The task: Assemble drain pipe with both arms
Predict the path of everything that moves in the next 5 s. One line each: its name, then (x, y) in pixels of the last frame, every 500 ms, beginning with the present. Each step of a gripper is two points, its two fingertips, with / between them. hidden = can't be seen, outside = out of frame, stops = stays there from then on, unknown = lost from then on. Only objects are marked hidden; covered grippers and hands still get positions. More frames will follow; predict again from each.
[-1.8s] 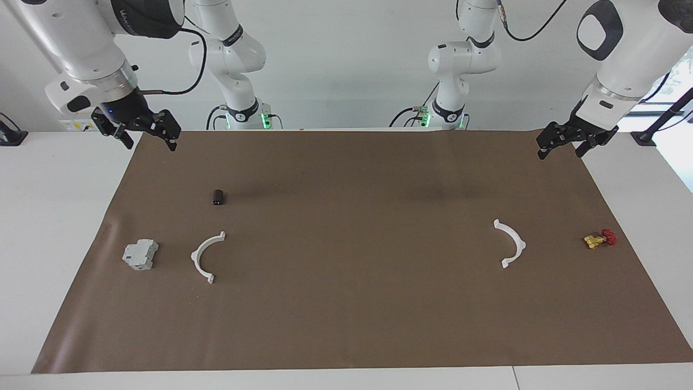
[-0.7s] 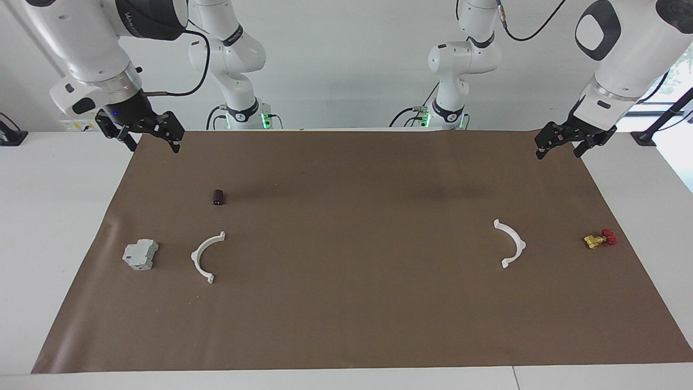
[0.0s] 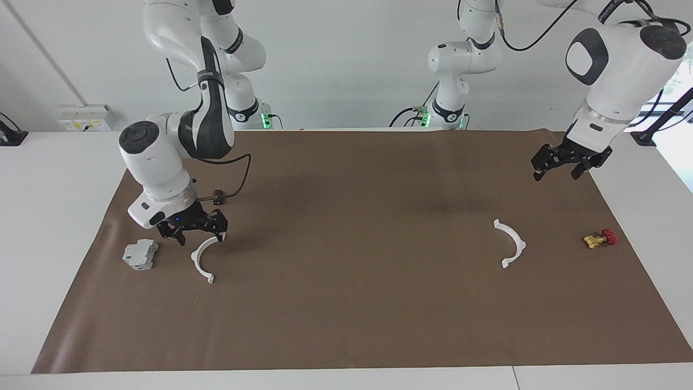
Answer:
white half-ring pipe clamp: (207, 257) (207, 257) (207, 257) (207, 257) (208, 257) (223, 252) (336, 234) (361, 236) (363, 238) stops
white half-ring pipe clamp: (511, 243) (511, 243) (511, 243) (511, 243) (510, 243) (512, 247) (517, 237) (518, 234) (488, 236) (457, 238) (426, 239)
robot's left gripper: (539, 177)/(574, 175) (513, 223)/(545, 222) (503, 243)/(533, 242) (510, 245)/(537, 243) (519, 246)/(525, 246) (522, 248)/(529, 248) (528, 238)/(535, 237) (528, 234)/(535, 233) (520, 234)/(527, 234) (494, 235)/(501, 235) (437, 237)/(444, 236)
robot's right gripper: (184, 242)/(218, 239) (174, 256)/(206, 252) (183, 259)/(209, 257) (188, 260)/(208, 258) (192, 260)/(202, 259) (205, 258)/(212, 257) (325, 238)/(332, 237) (344, 243)/(351, 242) (352, 246)/(358, 245) (348, 248)/(362, 246) (278, 240)/(313, 237)

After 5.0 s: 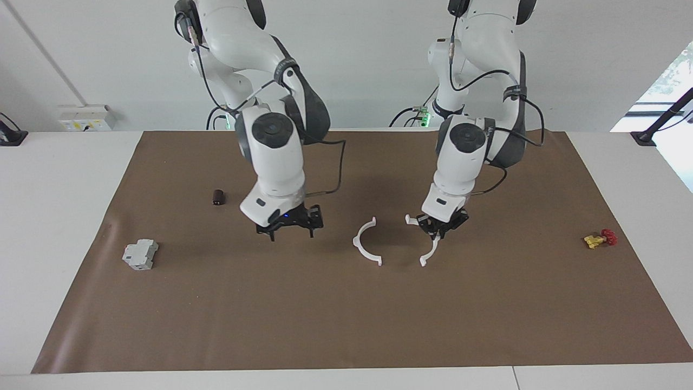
white half-ring pipe clamp: (424, 239) (405, 245) (395, 246) (391, 243) stops
robot's left gripper: (435, 238)/(442, 237) (407, 247)/(413, 246) (401, 245)/(407, 244) (400, 243)/(406, 242) (397, 240)/(403, 239) (396, 241)/(403, 240) (396, 241)/(402, 241) (386, 241)/(404, 240) (395, 243)/(425, 240) (450, 236)/(482, 234) (513, 204)/(546, 200)
robot's right gripper: (274, 238)/(310, 235) (174, 172)/(215, 172) (147, 145)/(188, 146) (155, 143)/(194, 144) (154, 145)/(193, 145) (152, 145)/(192, 145) (141, 145)/(180, 146) stops

